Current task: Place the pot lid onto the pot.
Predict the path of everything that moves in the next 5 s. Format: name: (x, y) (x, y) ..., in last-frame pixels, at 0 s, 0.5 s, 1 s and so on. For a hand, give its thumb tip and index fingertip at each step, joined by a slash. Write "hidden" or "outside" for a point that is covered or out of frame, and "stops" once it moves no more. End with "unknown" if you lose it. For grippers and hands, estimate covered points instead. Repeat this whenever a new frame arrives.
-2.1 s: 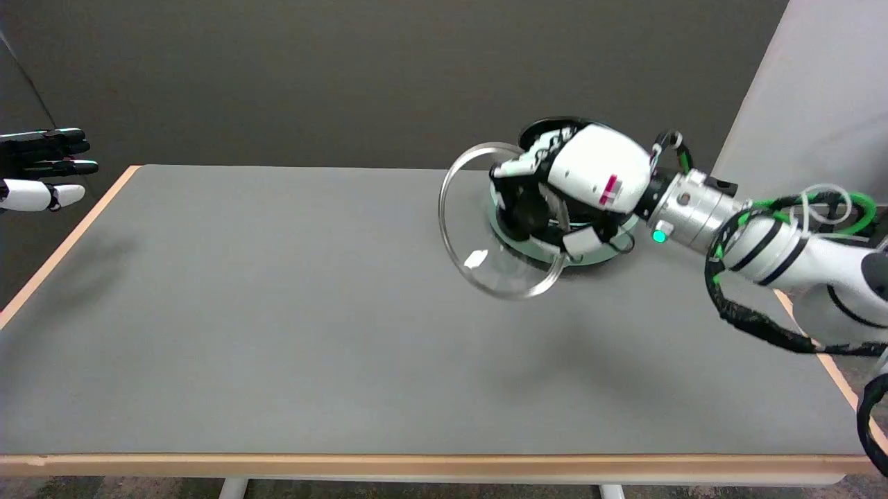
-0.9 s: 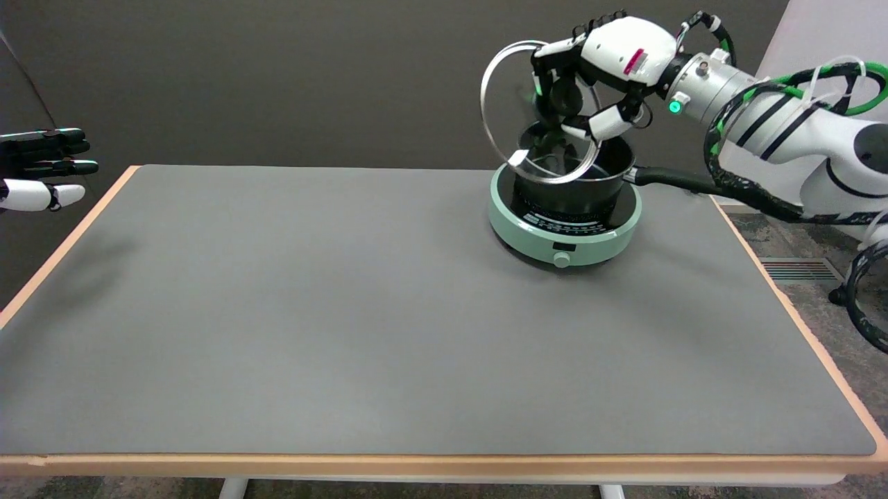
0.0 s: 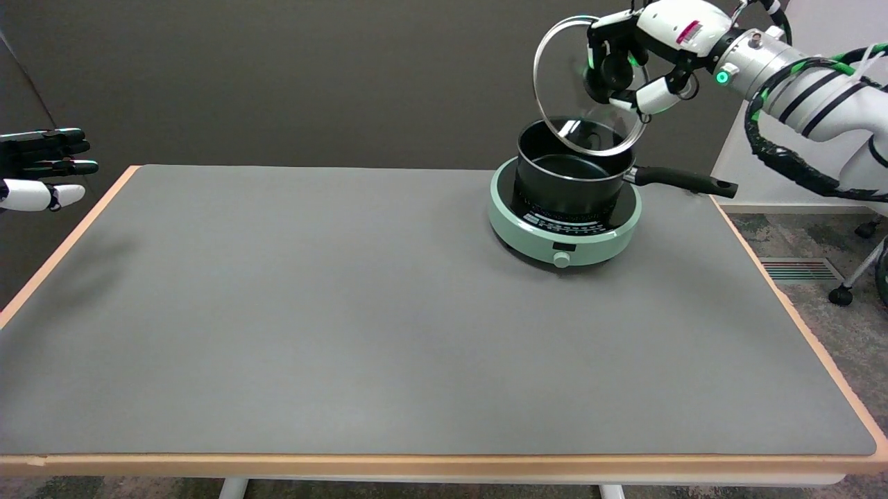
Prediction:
glass pot lid with black knob: (590, 86) (582, 83) (563, 95) (567, 110) (570, 115) (577, 116) (579, 124) (582, 124) (582, 126) (580, 131) (576, 137)
right robot hand: (610, 101)/(595, 89) (604, 95)/(587, 85) (587, 103)/(569, 95) (590, 114)/(570, 106) (590, 116)/(571, 108) (595, 116)/(577, 109) (596, 122)/(578, 115) (599, 120)/(581, 113) (597, 122)/(579, 116) (595, 126)/(577, 121) (590, 135)/(572, 128)

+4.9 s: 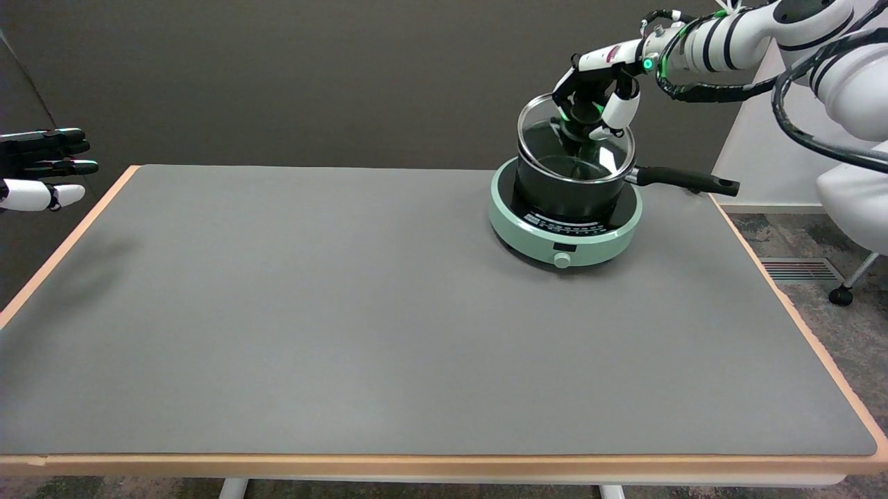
glass pot lid with black knob: (576, 137) (574, 139) (579, 133) (579, 136) (578, 139) (577, 147) (577, 157) stops

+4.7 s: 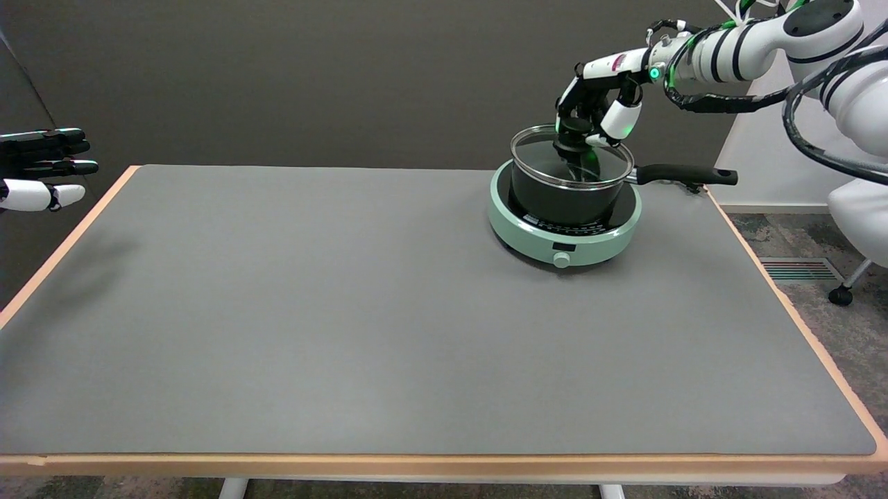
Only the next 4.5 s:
right robot hand: (587, 140)/(562, 136) (585, 145)/(551, 112) (581, 148)/(541, 90) (571, 155)/(526, 88) (562, 166)/(510, 88) (550, 180)/(488, 95) (538, 198)/(465, 105) (547, 197)/(474, 93) (581, 171)/(534, 59) (617, 151)/(601, 29)

